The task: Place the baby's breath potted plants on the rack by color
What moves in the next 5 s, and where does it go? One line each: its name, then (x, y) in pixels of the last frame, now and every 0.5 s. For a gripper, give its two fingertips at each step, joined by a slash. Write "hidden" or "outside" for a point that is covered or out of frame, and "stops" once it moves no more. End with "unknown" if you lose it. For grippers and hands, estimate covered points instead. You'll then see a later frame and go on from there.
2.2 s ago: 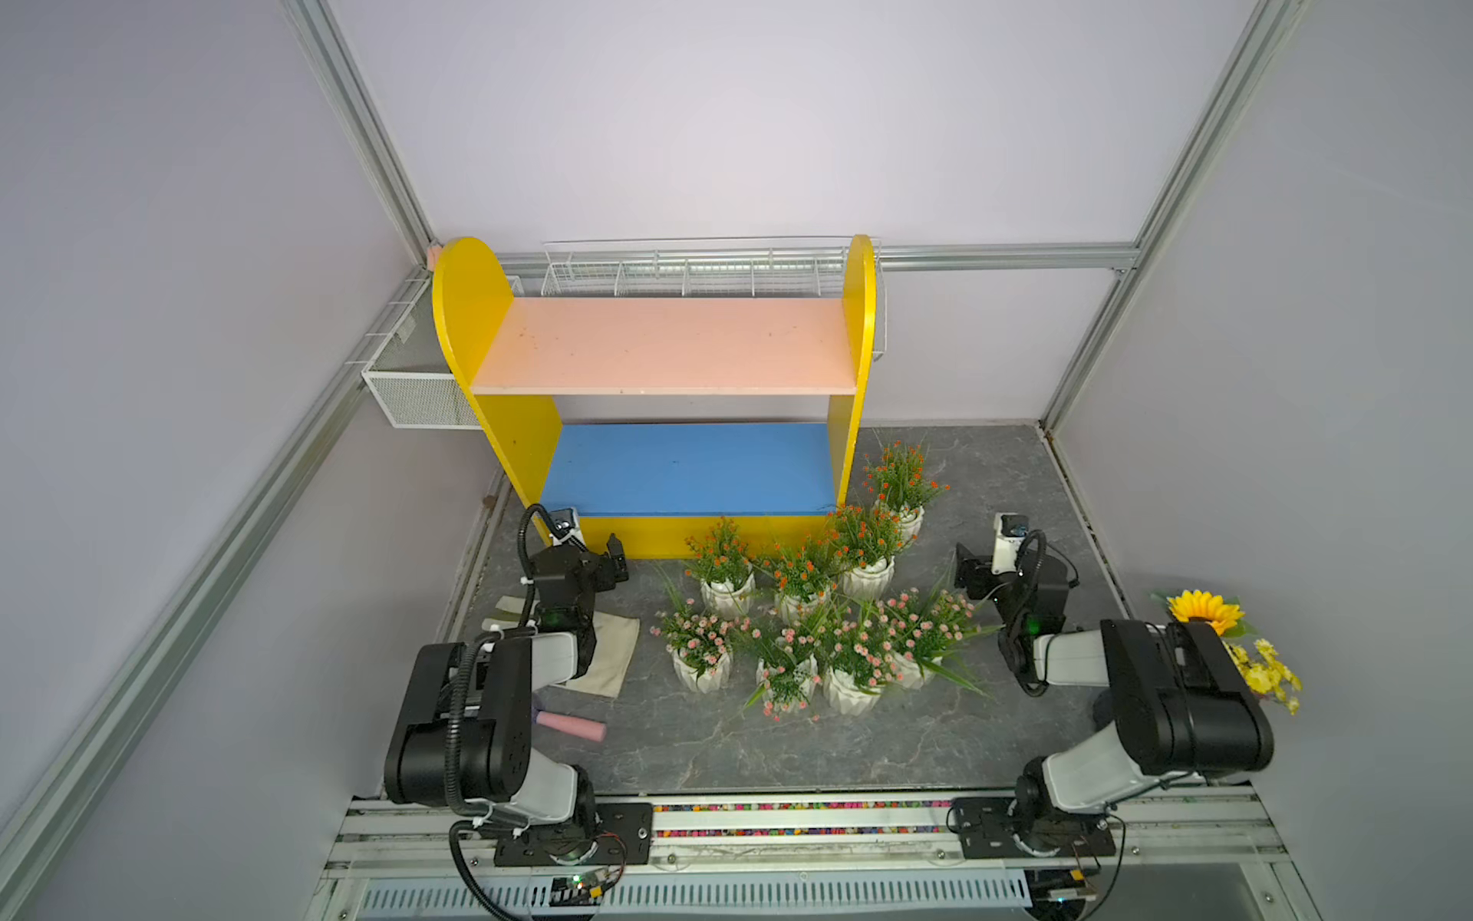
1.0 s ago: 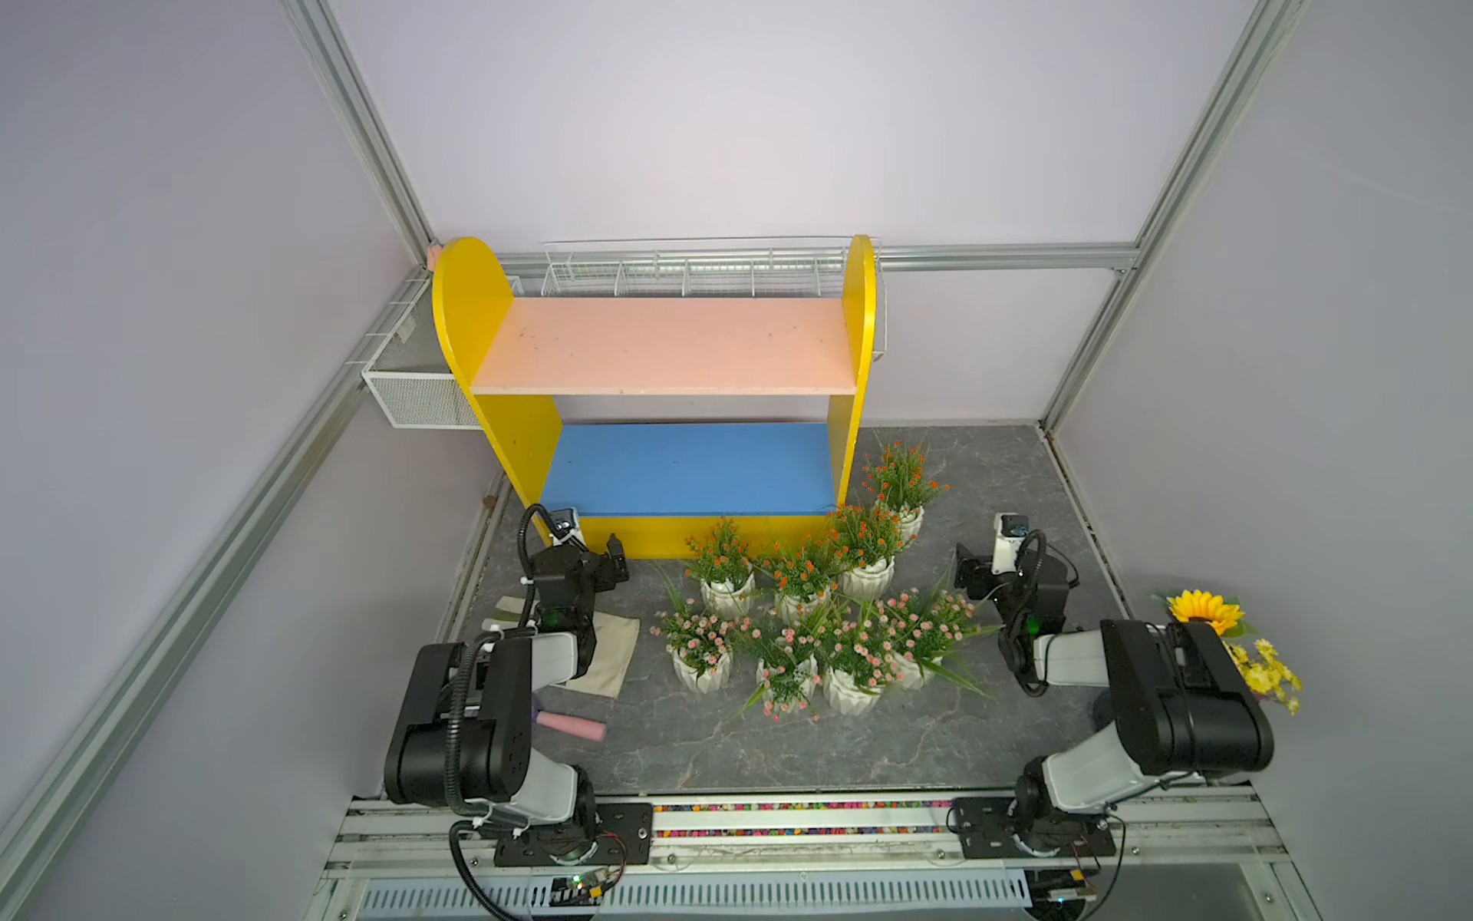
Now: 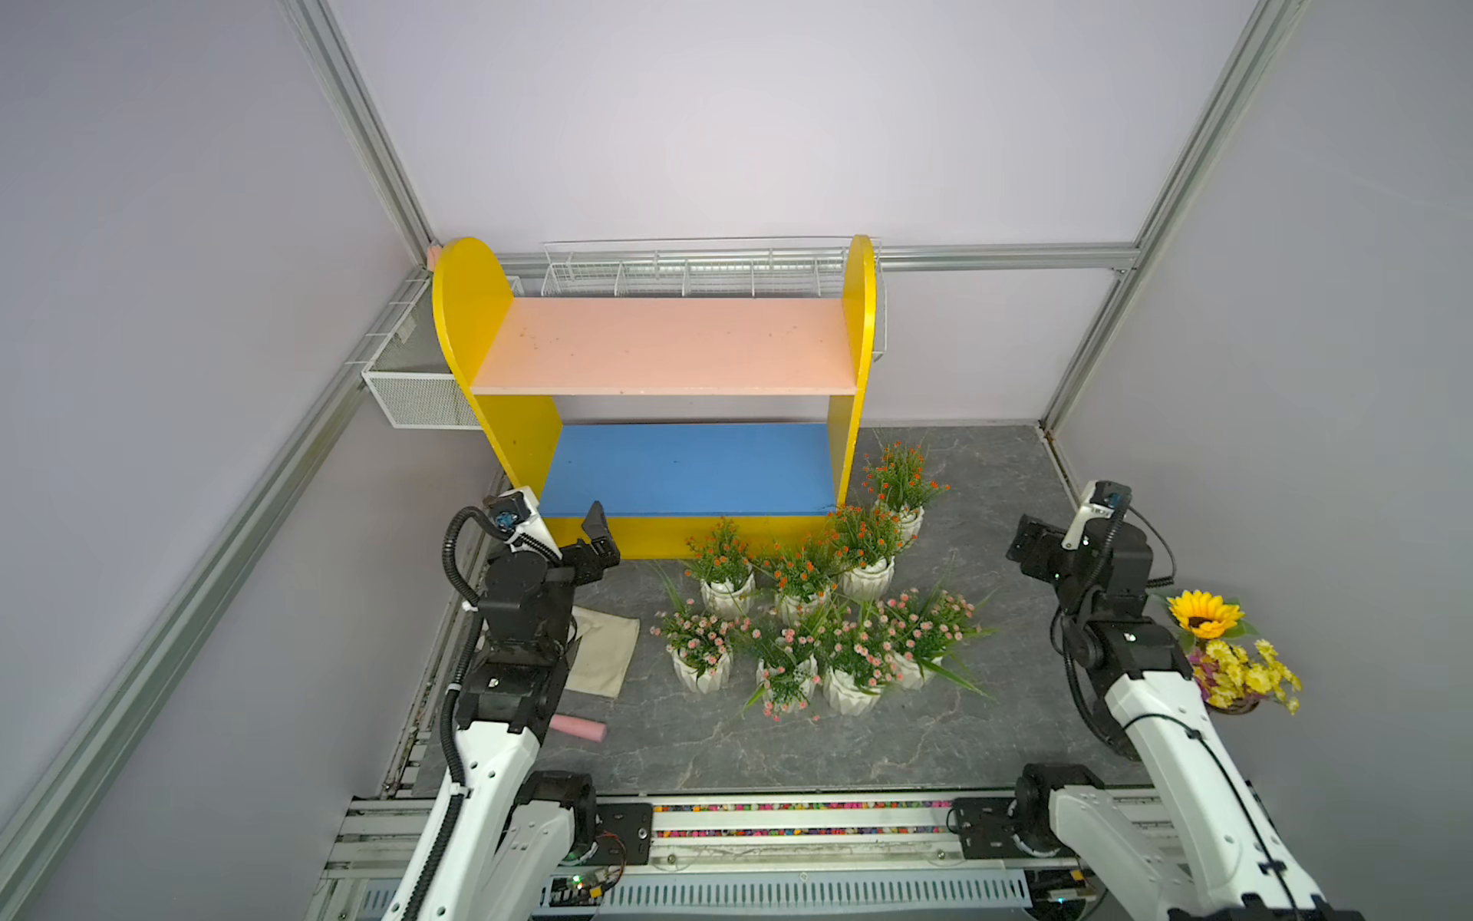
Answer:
pink baby's breath in white pot: (925, 640) (925, 640) (925, 640) (925, 640) (925, 640) (925, 640) (923, 639) (921, 638) (937, 621) (957, 601) (940, 566)
left gripper: (598, 502)/(617, 553) (605, 507)/(620, 558) (612, 511)/(624, 564) (615, 513)/(625, 565) (618, 514)/(627, 566) (621, 516)/(628, 566) (627, 516)/(633, 567) (632, 516)/(637, 569) (660, 532)/(667, 579) (693, 553)/(704, 592) (742, 586)/(763, 623)
right gripper: (1008, 553)/(1022, 516) (997, 609)/(1010, 573) (985, 665)/(999, 631) (968, 666)/(980, 632) (951, 667)/(962, 632) (934, 668)/(944, 633) (929, 664)/(937, 636) (924, 659)/(931, 639) (943, 639)/(949, 623) (969, 615)/(974, 601) (954, 580)/(957, 565)

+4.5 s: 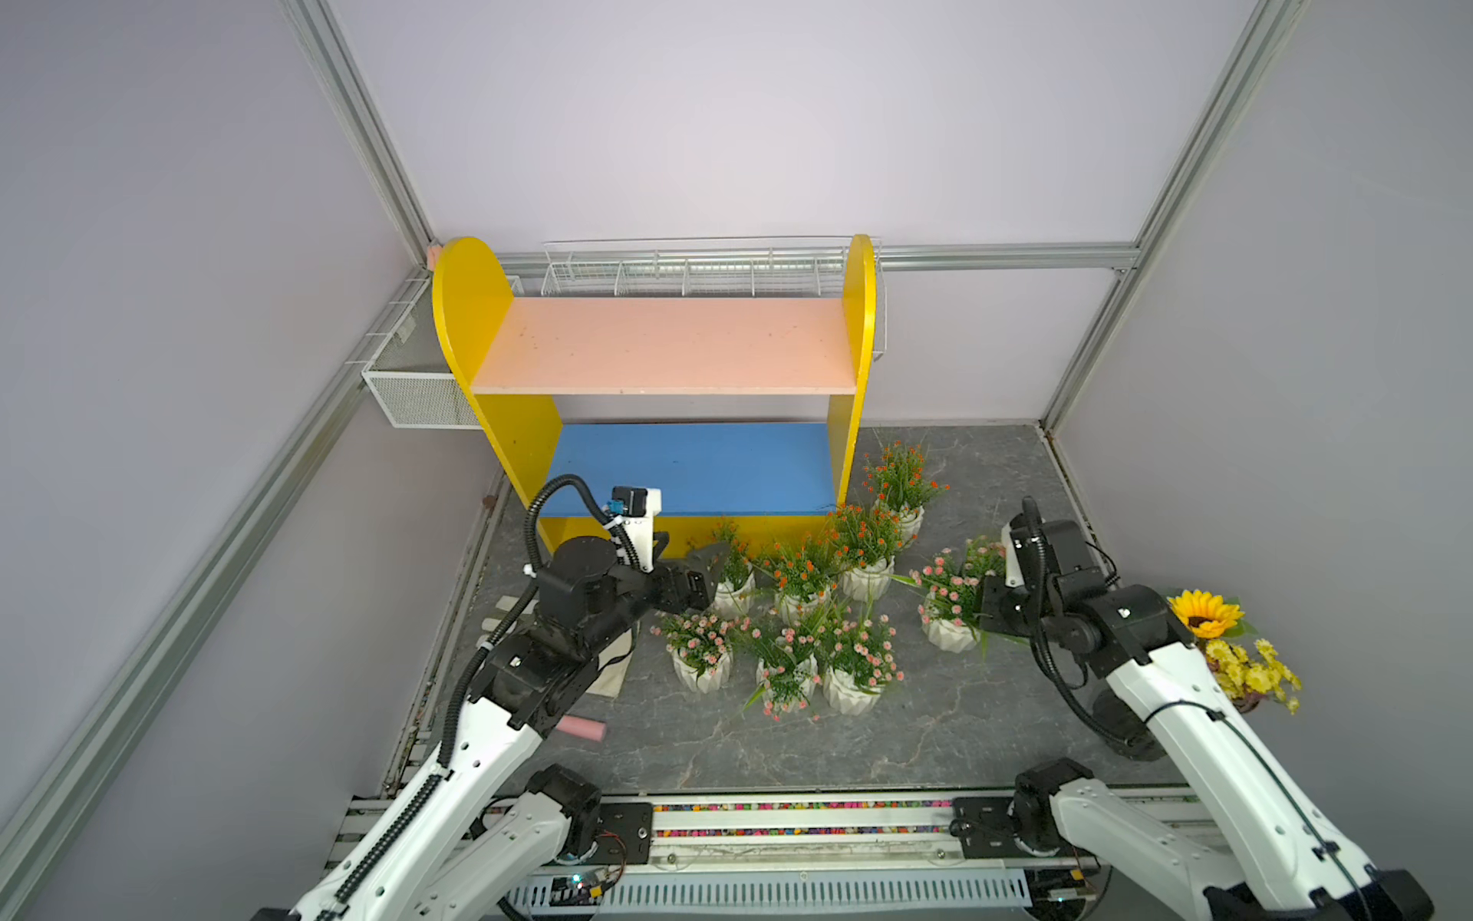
pink baby's breath in white pot: (957, 599) (939, 564) (913, 538) (886, 548) (865, 555) (863, 555) (863, 555) (862, 556) (856, 557) (825, 528) (766, 480)
left gripper: (700, 555)/(714, 594) (745, 588)/(767, 625) (785, 611)/(813, 643) (808, 602)/(840, 634) (826, 593)/(863, 624) (831, 578)/(877, 610) (829, 574)/(879, 604) (829, 573)/(877, 601) (823, 574)/(869, 599) (793, 548)/(842, 564) (741, 502)/(793, 511)
right gripper: (969, 612)/(974, 599) (953, 578)/(956, 563) (928, 553)/(931, 537) (897, 564)/(900, 549) (876, 571)/(878, 557) (875, 571)/(877, 557) (875, 571)/(877, 557) (874, 573)/(875, 556) (883, 564)/(881, 543) (914, 555)/(909, 534) (930, 571)/(924, 552)

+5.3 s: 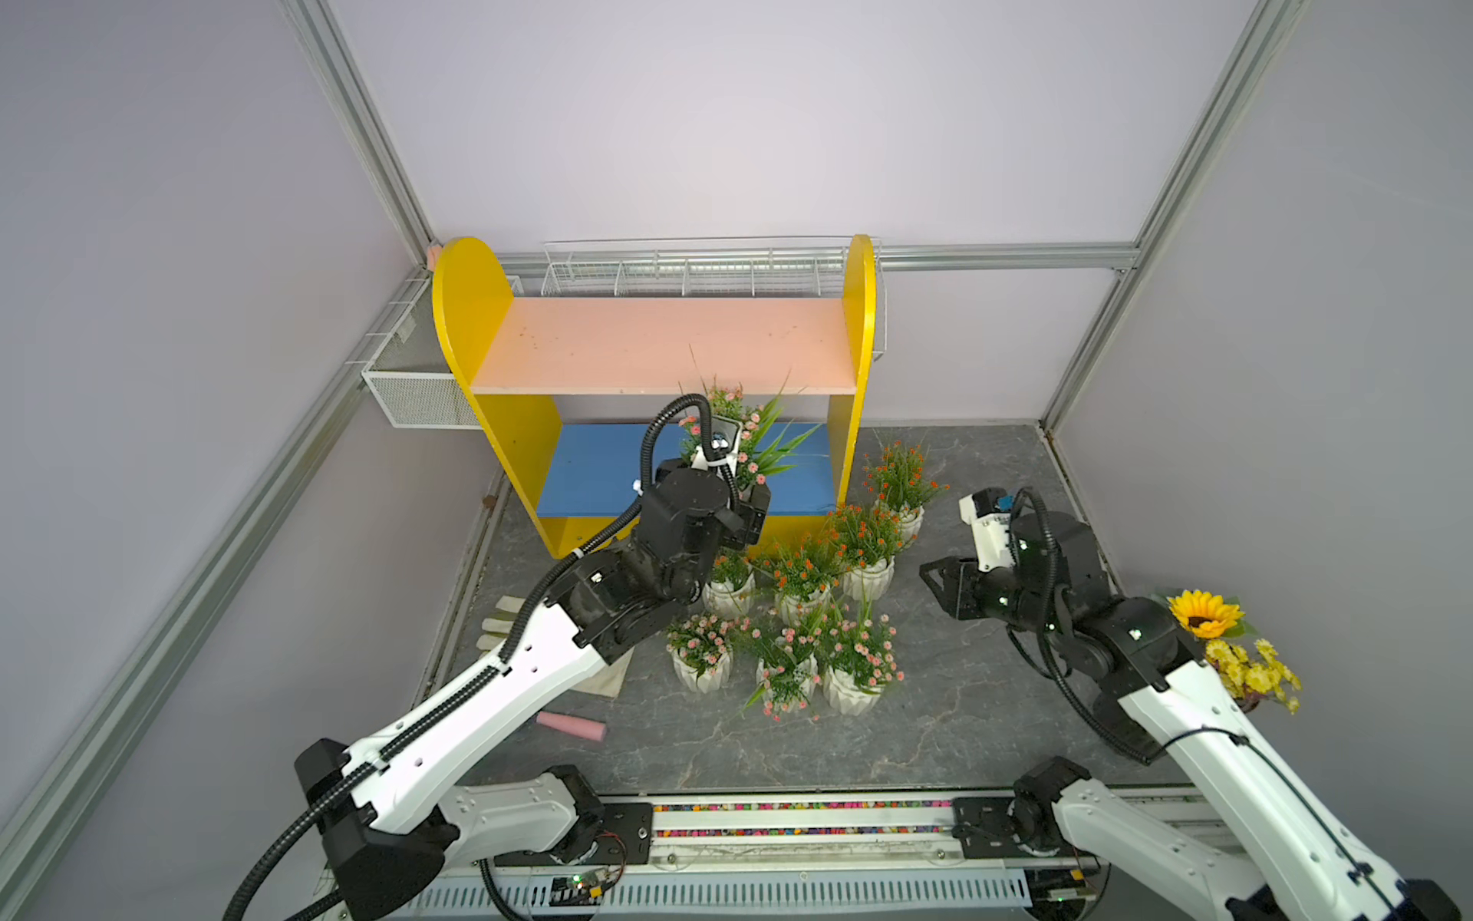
pink baby's breath in white pot: (734, 463) (669, 399) (603, 335) (552, 286) (527, 279) stops
left gripper: (711, 486)/(766, 493) (651, 421)/(709, 425) (590, 356)/(652, 358) (543, 306)/(608, 304) (509, 299)/(575, 297) (509, 299)/(578, 297) (509, 299)/(578, 297) (495, 290)/(589, 281) (484, 299)/(576, 290) (496, 387)/(569, 385) (575, 505)/(626, 502)
right gripper: (925, 585)/(918, 566) (926, 595)/(920, 578) (927, 606)/(922, 589) (930, 617)/(925, 601) (934, 622)/(932, 606) (939, 624)/(934, 608) (934, 624)/(930, 608) (930, 624)/(923, 606) (930, 624)/(925, 606) (934, 626)/(929, 608) (935, 637)/(928, 618)

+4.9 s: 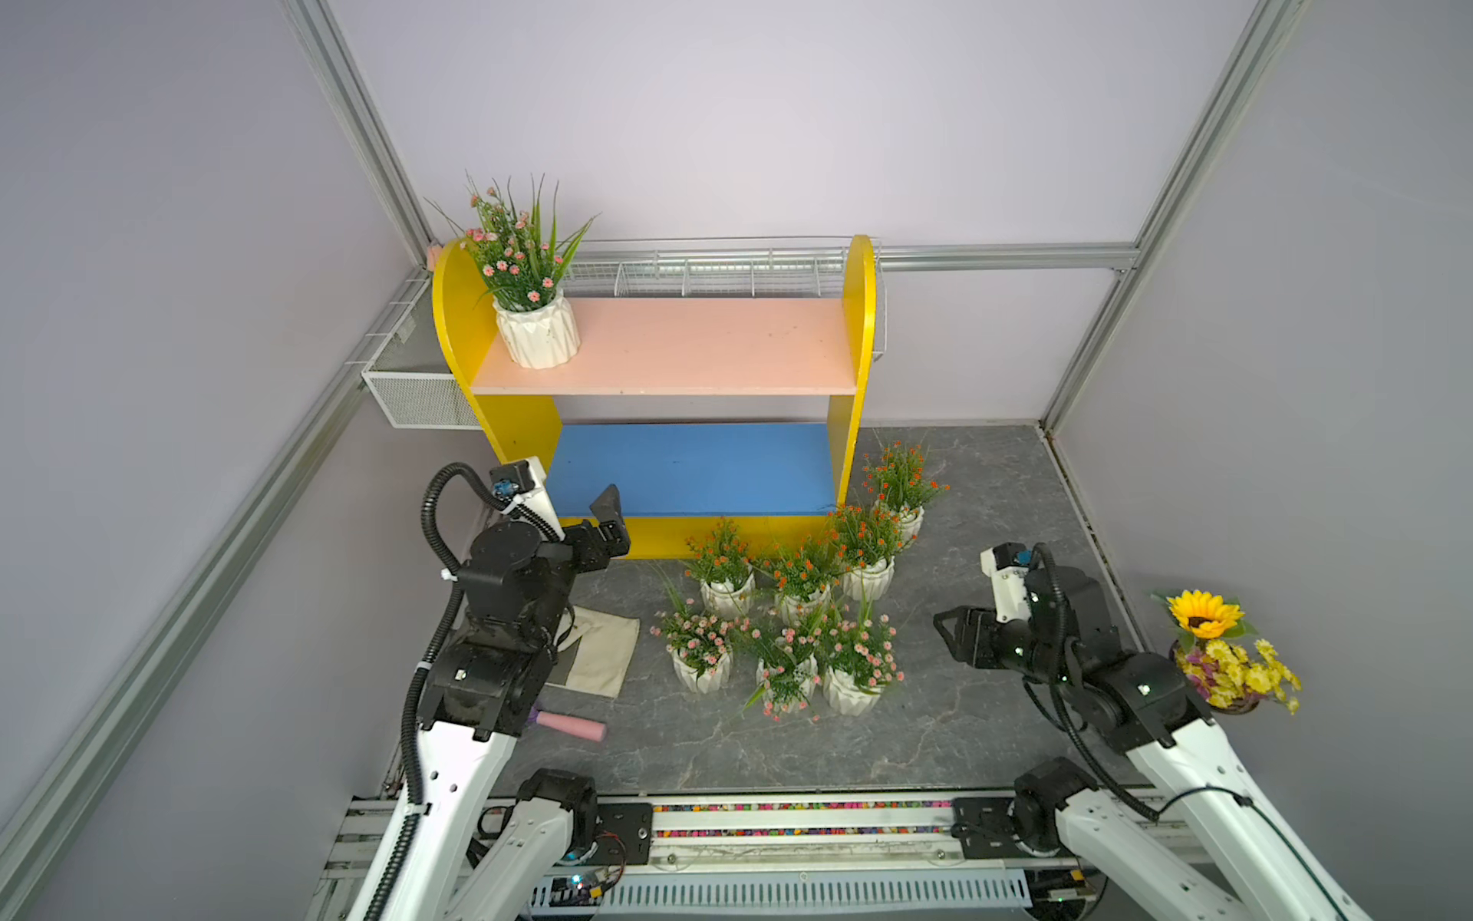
pink baby's breath in white pot: (856, 659) (856, 659) (856, 659) (856, 659) (856, 659) (856, 659) (859, 657) (869, 650) (890, 634) (910, 619) (920, 598)
left gripper: (562, 493)/(615, 486) (629, 554)/(672, 568) (697, 615)/(730, 649) (704, 615)/(736, 649) (702, 615)/(732, 649) (702, 615)/(732, 649) (699, 615)/(731, 649) (713, 616)/(748, 650) (754, 621)/(793, 650) (794, 625)/(838, 651) (841, 616)/(883, 639)
right gripper: (939, 633)/(932, 615) (919, 652)/(914, 632) (900, 670)/(895, 649) (898, 672)/(897, 643) (883, 677)/(887, 645) (873, 677)/(877, 649) (871, 673)/(874, 654) (879, 663)/(882, 650) (902, 647)/(904, 633) (925, 631)/(927, 617) (939, 612)/(941, 598)

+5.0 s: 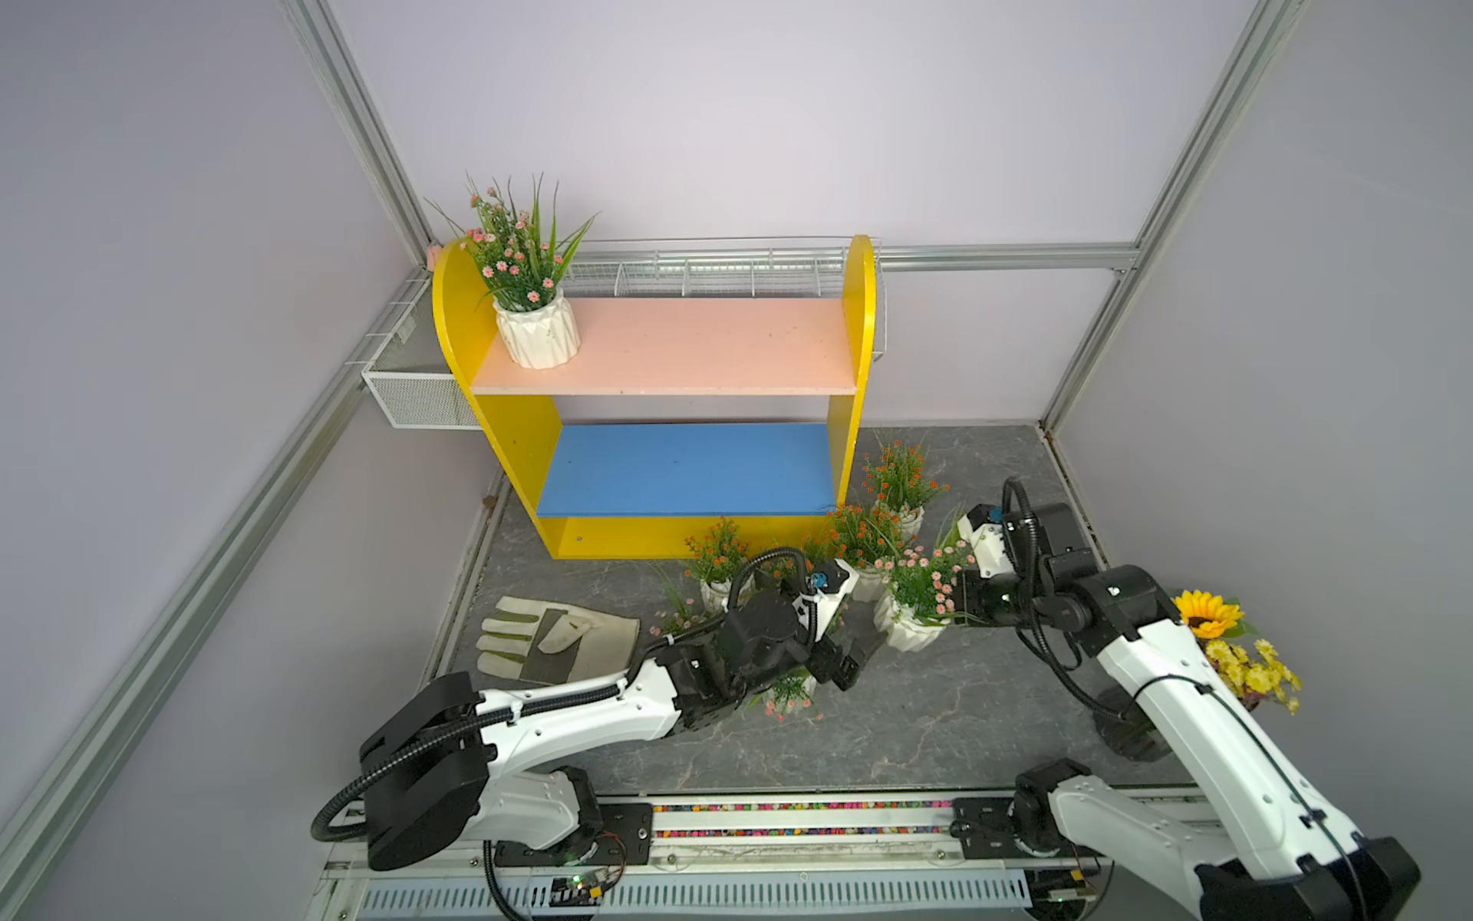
pink baby's breath in white pot: (921, 596) (917, 594) (911, 592) (909, 594) (909, 594) (907, 594) (896, 593) (865, 575) (815, 501) (741, 411) (675, 332)
left gripper: (845, 615)/(886, 638) (869, 605)/(914, 632) (882, 601)/(928, 631) (888, 601)/(937, 631) (888, 601)/(934, 631) (884, 603)/(927, 630) (875, 603)/(916, 628) (844, 592)/(888, 610) (792, 523)/(845, 539) (721, 430)/(780, 435) (655, 348)/(719, 348)
right gripper: (939, 610)/(941, 596) (935, 608)/(937, 594) (928, 608)/(930, 594) (928, 608)/(930, 594) (928, 608)/(930, 594) (926, 607)/(928, 590) (922, 604)/(921, 577) (937, 586)/(933, 567) (946, 597)/(939, 581) (940, 604)/(933, 588) (935, 613)/(930, 597)

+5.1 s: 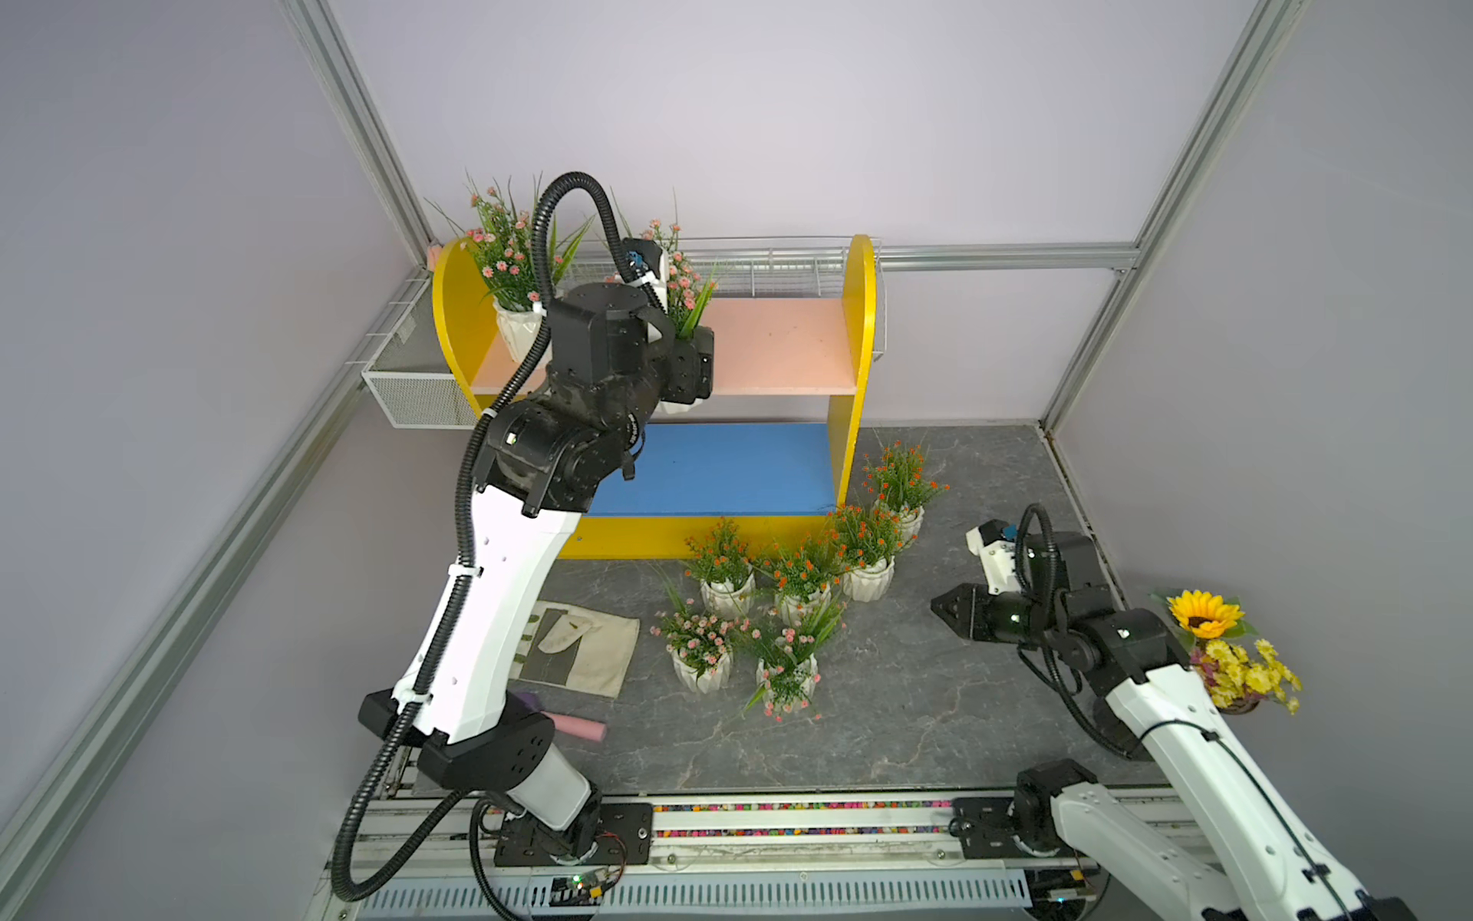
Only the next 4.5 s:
pink baby's breath in white pot: (667, 322) (633, 290) (628, 281) stops
left gripper: (647, 338)/(711, 338) (608, 302)/(672, 299) (603, 295)/(667, 292) (609, 296)/(674, 294) (603, 292)/(670, 290) (590, 288)/(676, 281) (585, 288)/(672, 281) (607, 368)/(679, 359) (633, 454)/(686, 442) (716, 560)/(734, 596)
right gripper: (934, 615)/(930, 599) (944, 624)/(939, 608) (946, 629)/(941, 612) (946, 628)/(941, 612) (944, 626)/(939, 610) (942, 624)/(935, 608) (941, 624)/(934, 608) (926, 635)/(919, 618) (909, 647)/(902, 629) (872, 663)/(868, 645)

